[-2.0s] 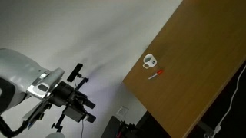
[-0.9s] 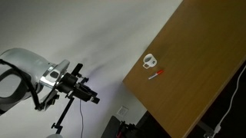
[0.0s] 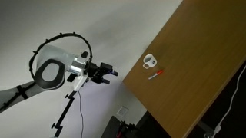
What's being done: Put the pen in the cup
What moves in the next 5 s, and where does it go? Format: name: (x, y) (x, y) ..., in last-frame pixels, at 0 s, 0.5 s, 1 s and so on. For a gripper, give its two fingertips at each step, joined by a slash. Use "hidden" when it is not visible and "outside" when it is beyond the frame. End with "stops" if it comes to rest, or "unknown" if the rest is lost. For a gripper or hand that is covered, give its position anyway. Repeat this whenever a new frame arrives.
gripper: (117, 74)/(110, 82) (129, 71)/(121, 82) (130, 71)/(122, 81) (131, 61)/(126, 74) (130, 62)/(129, 73) (135, 67)/(135, 77) (141, 68)/(141, 78) (143, 71)/(143, 81) (150, 73)/(150, 83) (154, 71)/(154, 80) (154, 69)/(155, 78)

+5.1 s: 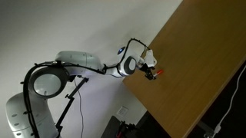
marker pen with red cap: (156, 75) (156, 75) (156, 74) (157, 72) (155, 71) (149, 68) (143, 67) (139, 66) (132, 58) hidden hidden
gripper: (154, 69)/(155, 78) (156, 72)/(157, 79) (157, 73)/(157, 76) (159, 72)/(159, 74) (157, 69)/(157, 71) (150, 67)/(150, 69) (143, 66)/(143, 68) (142, 66)/(142, 68) (131, 55)/(131, 58) (132, 56)/(132, 59) (133, 58)/(133, 61)

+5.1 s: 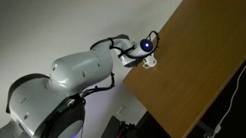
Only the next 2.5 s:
gripper: (134, 59)/(134, 61) (137, 57)/(137, 59) (141, 55)/(141, 57) (144, 56)/(144, 58) (144, 53)/(143, 58) (134, 43)/(134, 53)

